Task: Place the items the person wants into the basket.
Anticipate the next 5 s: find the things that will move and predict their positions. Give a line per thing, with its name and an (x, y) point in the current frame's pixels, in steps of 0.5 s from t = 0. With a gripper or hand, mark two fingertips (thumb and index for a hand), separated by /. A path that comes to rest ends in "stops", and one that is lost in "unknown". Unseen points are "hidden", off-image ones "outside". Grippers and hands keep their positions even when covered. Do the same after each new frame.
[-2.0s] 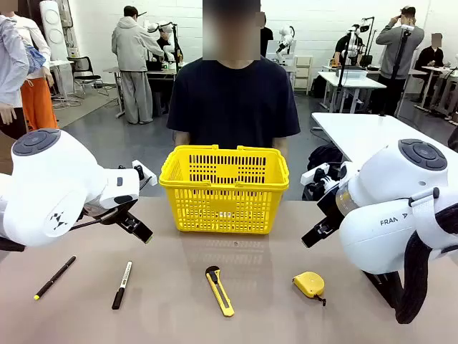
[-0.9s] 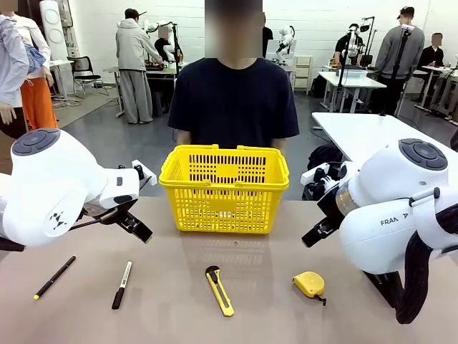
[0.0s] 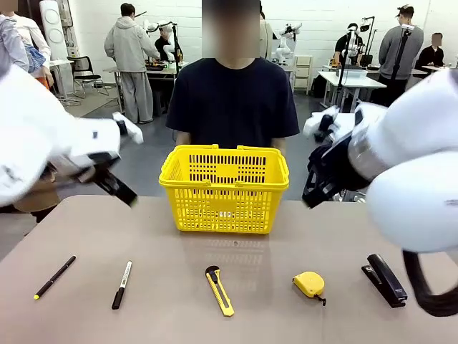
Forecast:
hand on the left: outside outside outside outside outside outside outside outside (146, 77)/(139, 67) (142, 103)/(135, 103) (137, 147)/(129, 162)
robot's left gripper: (134, 205)/(110, 186) (92, 129)/(62, 104) (92, 127)/(63, 101) (61, 114)/(42, 103) outside outside outside outside stops
robot's right gripper: (332, 184)/(305, 203) (369, 136)/(335, 161) (370, 134)/(334, 161) (408, 120)/(377, 130) outside outside outside outside stops

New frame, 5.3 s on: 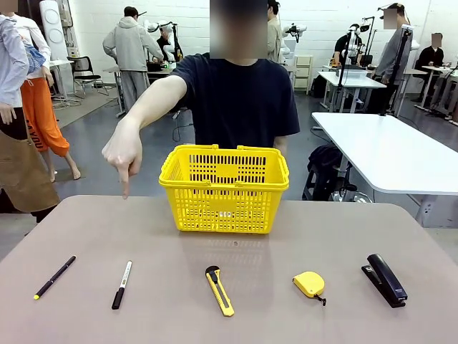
hand on the left: (133, 173)/(125, 198) (131, 175)/(123, 201) (129, 178)/(122, 204) (130, 177)/(123, 204) (132, 174)/(126, 199) (135, 170)/(128, 196) (136, 170)/(129, 195) (136, 171)/(130, 195) (136, 169)/(131, 195) (127, 162)/(121, 176) outside
robot's left gripper: outside outside outside outside (41, 223)/(22, 200) (89, 241)/(60, 225) (102, 241)/(71, 228) (103, 240)/(71, 227) (127, 280)/(94, 269) (140, 285)/(104, 281) (139, 297)/(100, 297)

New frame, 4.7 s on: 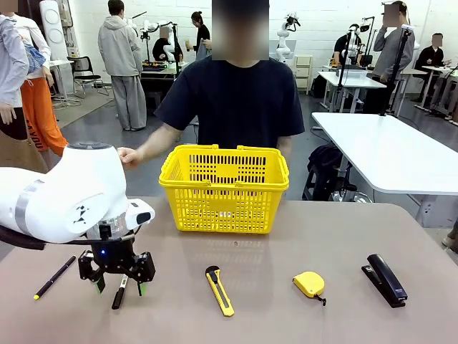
white marker with black cap: (122, 286) (122, 286) (122, 286) (122, 285) (120, 282) (117, 278) (63, 214) (61, 213) (74, 206) (184, 156) (200, 162)
robot's left gripper: (141, 292)/(103, 289) (138, 296)/(99, 296) (131, 297)/(104, 298) (128, 298)/(109, 298) (123, 299)/(116, 299) (115, 293)/(108, 292) (58, 235)/(51, 233) (51, 229)/(44, 227) (63, 222)/(57, 219) (168, 164)/(165, 161) (197, 154)/(196, 150)

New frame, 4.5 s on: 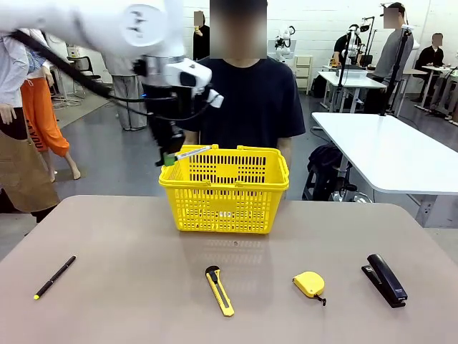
white marker with black cap: (184, 156) (200, 162) (216, 169) (219, 171) (220, 172) (226, 181) (225, 213) (224, 226) stops
robot's left gripper: (168, 164)/(165, 161) (197, 154)/(196, 150) (206, 175)/(204, 172) (206, 176)/(204, 173) (209, 177)/(206, 174) (213, 183)/(212, 180) (216, 189)/(207, 175) (215, 189)/(208, 176) (216, 188)/(206, 172) (197, 149)/(183, 138) (133, 156)/(116, 146)

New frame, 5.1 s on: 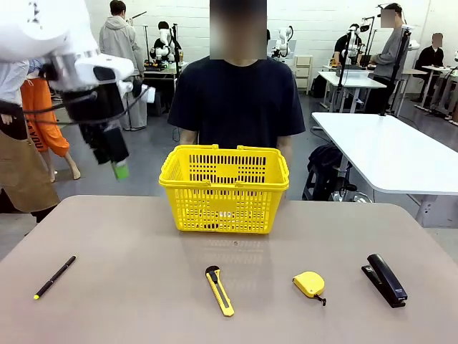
hand on the right: outside outside outside outside outside outside outside (294, 83)/(297, 77) (313, 123)/(318, 129) (307, 173)/(311, 198) (308, 184)/(312, 212)
robot's left gripper: (126, 170)/(109, 158) (93, 194)/(71, 180) (93, 195)/(71, 181) (92, 192)/(72, 178) outside outside outside stops

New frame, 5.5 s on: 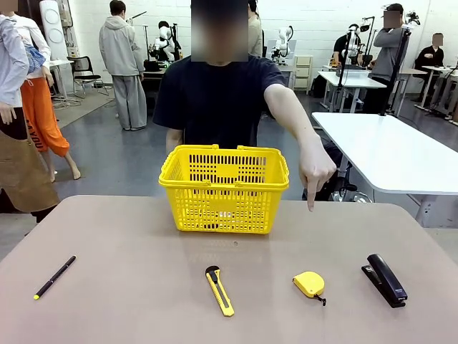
hand on the right: (305, 184)/(311, 211) (305, 180)/(311, 207) (307, 180)/(312, 207) (305, 182)/(310, 209) (303, 182)/(307, 210) (303, 182)/(308, 211) (304, 182)/(308, 210) (293, 177)/(292, 194) (301, 181)/(306, 189) outside outside
robot's right gripper: outside outside outside/(456, 158) (427, 210)/(403, 218) (425, 212)/(402, 221) (421, 214)/(399, 225) (374, 246)/(347, 265) (346, 267)/(322, 286) (327, 267)/(302, 285) (321, 271)/(298, 289) (321, 273)/(299, 292)

